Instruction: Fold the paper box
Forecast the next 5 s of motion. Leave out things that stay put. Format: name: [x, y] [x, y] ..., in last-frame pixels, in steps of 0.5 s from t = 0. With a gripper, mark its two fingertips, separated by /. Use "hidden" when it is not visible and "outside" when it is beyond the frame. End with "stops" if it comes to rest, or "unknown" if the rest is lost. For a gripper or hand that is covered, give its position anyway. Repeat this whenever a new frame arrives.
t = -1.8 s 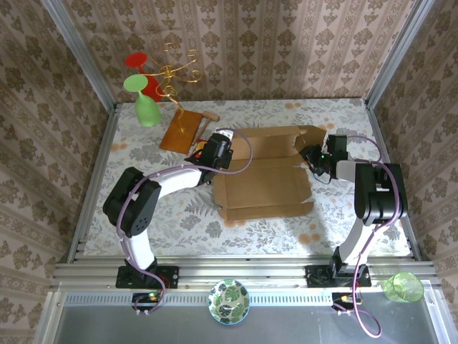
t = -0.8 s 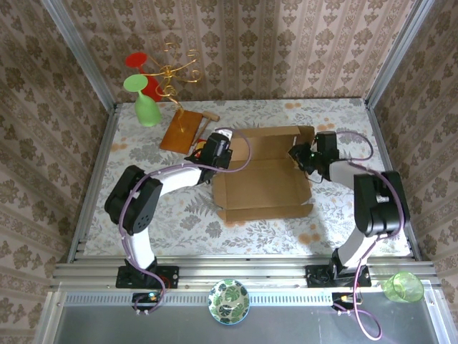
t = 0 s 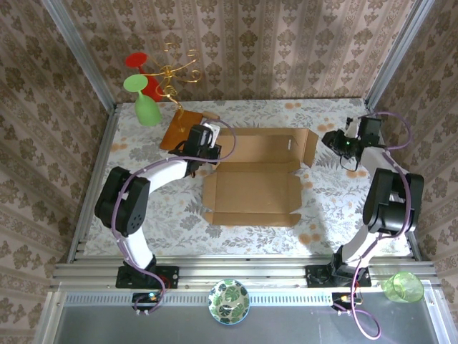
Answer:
robot's right gripper: [323, 138]/[326, 141] [306, 144]/[310, 145] [303, 152]/[306, 153] [319, 146]/[322, 148] [310, 142]/[313, 144] [309, 150]/[311, 151] [307, 148]/[311, 152] [303, 149]/[306, 153] [303, 155]/[306, 157] [297, 158]/[303, 159] [294, 159]/[302, 160]

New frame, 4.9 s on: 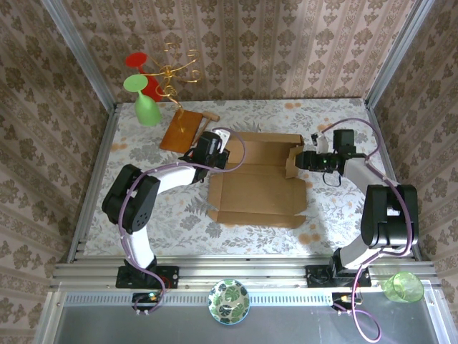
brown cardboard box: [258, 179] [258, 179] [258, 179] [259, 177] [259, 176] [260, 175] [258, 174] [256, 173] [254, 171] stops
robot's left gripper: [222, 150]/[223, 150] [223, 150]/[224, 150] [223, 149]/[224, 149] [223, 148]/[224, 149] [223, 148]/[224, 148] [222, 147]/[223, 147] [221, 145]/[224, 147] [220, 144]/[221, 144] [216, 142]/[225, 146] [211, 142]/[221, 145] [212, 137]/[218, 139]
robot's right gripper: [294, 160]/[302, 161] [290, 157]/[300, 157] [293, 153]/[299, 153] [297, 150]/[298, 150] [297, 149]/[299, 149] [298, 150]/[299, 150] [297, 151]/[299, 150] [295, 150]/[296, 150] [294, 150]/[296, 150] [291, 148]/[293, 148] [290, 148]/[291, 148]

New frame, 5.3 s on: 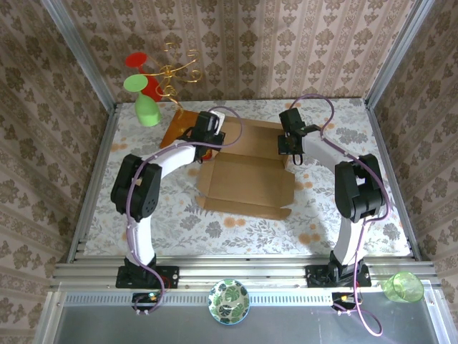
brown cardboard box: [248, 168] [248, 168] [248, 167] [248, 166] [249, 162] [256, 161] [263, 163] [265, 162] [266, 160] [260, 158] [251, 167]
robot's left gripper: [216, 134]/[217, 135] [214, 136]/[219, 138] [216, 137]/[217, 138] [212, 138]/[223, 141] [207, 133]/[219, 134] [200, 150]/[210, 148] [203, 185]/[216, 176] [214, 189]/[225, 179] [221, 168]/[222, 168] [211, 154]/[211, 154] [209, 135]/[210, 135]
robot's right gripper: [289, 147]/[290, 147] [288, 147]/[289, 147] [288, 147]/[290, 147] [289, 148]/[290, 148] [292, 148]/[293, 148] [304, 155]/[305, 156] [311, 162]/[312, 162] [311, 163]/[312, 164] [308, 166]/[314, 171] [299, 164]/[314, 175] [296, 142]/[308, 148]

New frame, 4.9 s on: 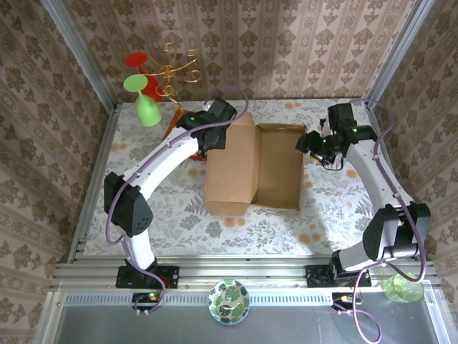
brown cardboard box: [254, 166] [239, 168] [234, 168] [237, 166] [247, 167] [255, 165] [256, 165] [254, 161] [255, 145] [256, 145] [257, 151]
robot's left gripper: [209, 139]/[209, 139] [222, 121]/[222, 121] [233, 121]/[233, 122] [236, 117]/[238, 123] [179, 125]/[197, 132] [184, 155]/[199, 157] [195, 159]/[204, 160] [205, 150]/[206, 150] [214, 129]/[214, 129] [219, 124]/[220, 124] [220, 133]/[220, 133]
robot's right gripper: [298, 149]/[310, 156] [281, 114]/[294, 108] [262, 122]/[271, 111] [263, 122]/[263, 121] [278, 127]/[278, 126] [285, 125]/[285, 124] [286, 125]/[286, 125] [287, 127]/[288, 127] [291, 115]/[292, 115] [292, 119]/[292, 119] [292, 128]/[293, 128]

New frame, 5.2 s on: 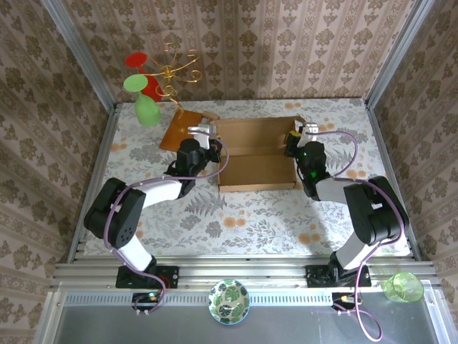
brown cardboard box: [258, 154] [261, 160] [264, 167] [265, 170] [265, 170] [265, 171] [265, 171] stops
robot's left gripper: [219, 137]/[220, 137] [221, 147]/[222, 147] [224, 153]/[224, 153] [225, 155]/[226, 155] [226, 153]/[226, 153] [226, 152]/[226, 152] [227, 151]/[227, 151] [228, 154]/[228, 154] [228, 158]/[229, 158] [228, 159]/[228, 159] [227, 161]/[229, 161]
robot's right gripper: [291, 132]/[293, 132] [293, 138]/[297, 138] [295, 146]/[303, 146] [296, 152]/[310, 156] [306, 148]/[317, 156] [326, 122]/[335, 137] [301, 138]/[307, 153] [299, 146]/[304, 160] [316, 145]/[322, 160] [291, 158]/[294, 174] [283, 161]/[284, 165]

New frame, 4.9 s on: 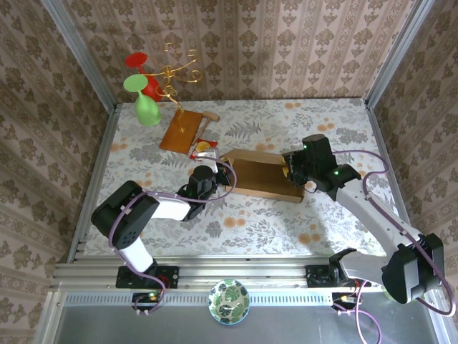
brown cardboard box: [265, 176] [265, 171] [265, 168] [268, 165] [269, 167] [271, 169] [272, 172] [269, 170] [266, 167] stops
robot's left gripper: [228, 160]/[229, 160] [217, 169]/[225, 168] [198, 171]/[206, 167] [217, 170]/[225, 165] [228, 176]/[236, 172] [233, 174]/[237, 172] [235, 173]/[235, 173] [230, 172]/[230, 171] stops
robot's right gripper: [283, 159]/[284, 167] [284, 168]/[284, 170] [284, 171]/[285, 172] [288, 173]/[288, 175] [289, 176]/[290, 179] [291, 180]/[295, 188] [315, 153]/[325, 167] [306, 158]/[316, 171] [303, 150]/[309, 162] [305, 148]/[311, 162] [294, 158]/[303, 171]

